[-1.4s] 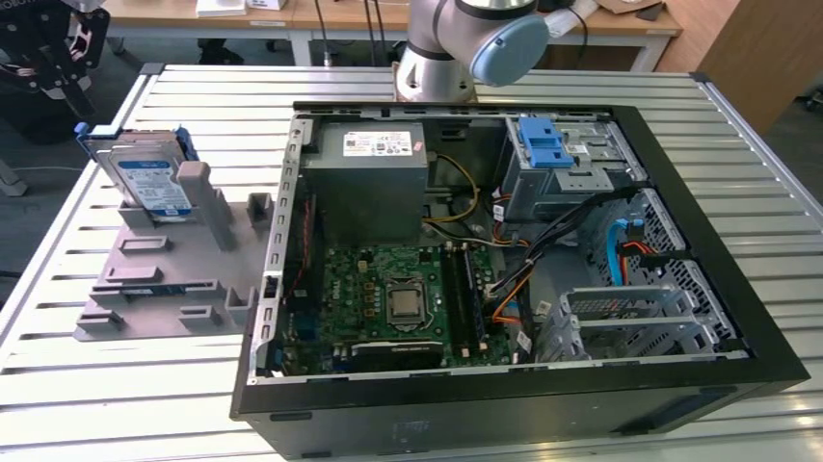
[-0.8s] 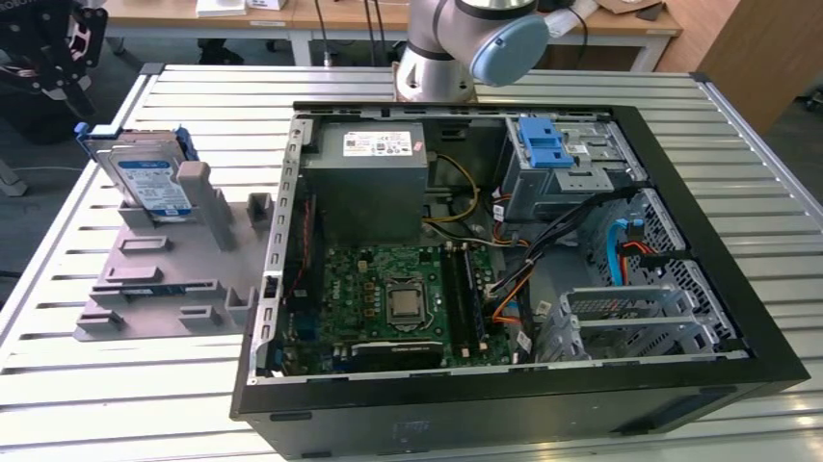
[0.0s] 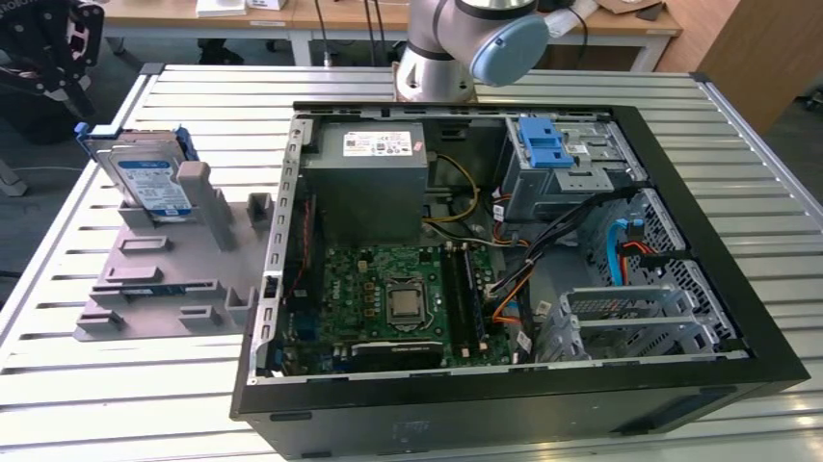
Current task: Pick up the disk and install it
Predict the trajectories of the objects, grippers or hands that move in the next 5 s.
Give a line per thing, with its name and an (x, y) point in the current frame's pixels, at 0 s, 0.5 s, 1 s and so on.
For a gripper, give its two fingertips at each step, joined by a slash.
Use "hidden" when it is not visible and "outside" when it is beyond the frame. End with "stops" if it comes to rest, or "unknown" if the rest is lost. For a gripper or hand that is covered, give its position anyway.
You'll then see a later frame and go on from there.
gripper: (85, 114)/(85, 114) (85, 114)/(85, 115) (86, 115)/(85, 115) (87, 116)/(86, 116) (86, 116)/(86, 117) (86, 117)/(86, 117) (86, 117)/(86, 117) (88, 116)/(85, 119) (94, 108)/(79, 126) (100, 102)/(77, 130) (106, 104)/(80, 136)

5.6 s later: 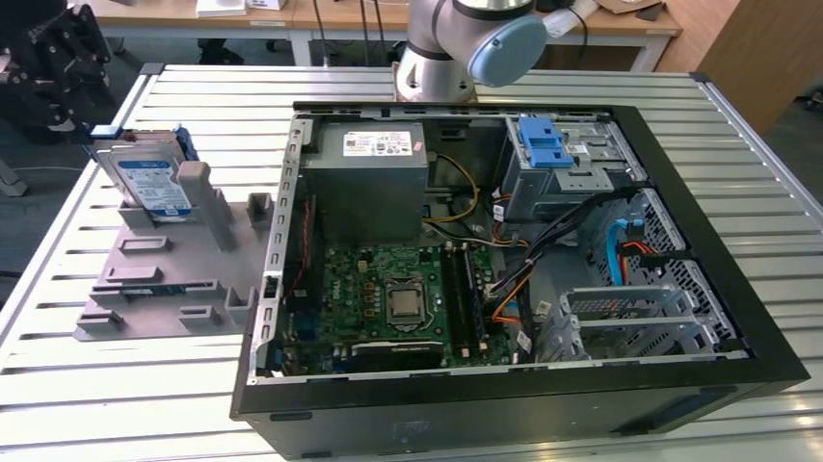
gripper: (108, 111)/(84, 143) (110, 117)/(89, 149) (112, 124)/(92, 156) (116, 125)/(96, 157) (116, 126)/(97, 157) (119, 132)/(101, 162) (121, 139)/(105, 166) (121, 144)/(108, 166) stops

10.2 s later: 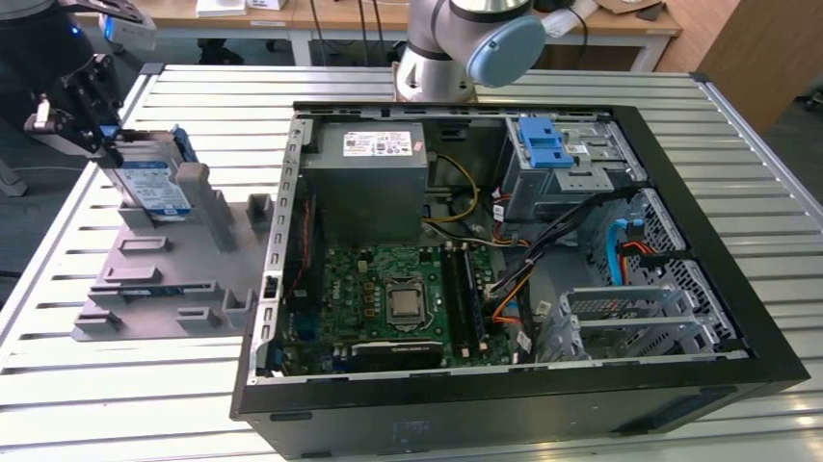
hard disk in blue caddy: (147, 175) (146, 172) (145, 169) (142, 165) (140, 162) (138, 158) (138, 156) stops
gripper: (122, 152)/(113, 167) (120, 149)/(111, 165) (118, 145)/(109, 161) (115, 142)/(106, 157) (113, 138)/(104, 153) (110, 134)/(101, 149) (109, 132)/(100, 148) (109, 132)/(100, 148) (109, 132)/(99, 147) (107, 129)/(97, 144) (105, 126)/(95, 141)

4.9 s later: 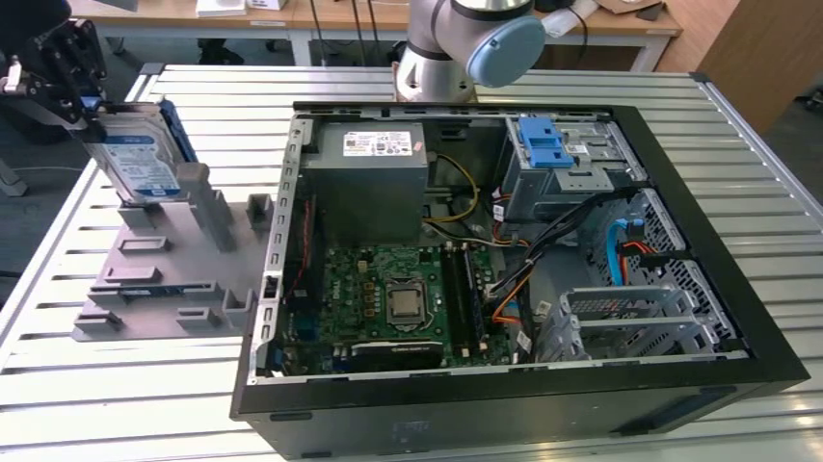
hard disk in blue caddy: (135, 151) (134, 149) (133, 147) (132, 146) (132, 145) (131, 143) (129, 140) (128, 137) (126, 134) (125, 131) (123, 127)
gripper: (106, 126)/(96, 142) (104, 123)/(94, 139) (103, 121)/(92, 137) (102, 121)/(92, 136) (102, 120)/(92, 136) (100, 118)/(90, 133) (99, 115)/(89, 131) (97, 112)/(86, 127) (94, 108)/(83, 123) (92, 104)/(81, 120) (90, 101)/(79, 116)

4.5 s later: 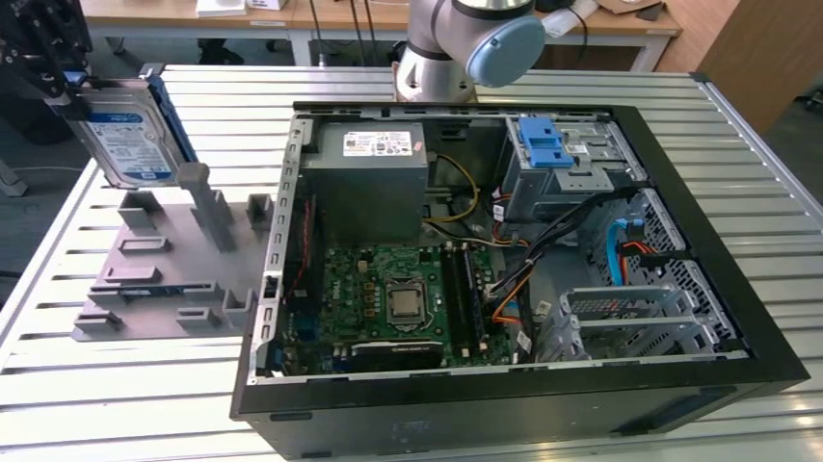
hard disk in blue caddy: (125, 131) (123, 127) (121, 124) (119, 120) (117, 116) (116, 113) (114, 112) (114, 112) (114, 111) stops
gripper: (92, 104)/(81, 120) (90, 101)/(79, 116) (87, 96)/(75, 111) (84, 92)/(73, 107) (82, 89)/(71, 104) (80, 85)/(68, 101) (79, 84)/(67, 99) (79, 84)/(67, 99) (79, 84)/(67, 99) (78, 81)/(66, 97) (75, 78)/(63, 93)

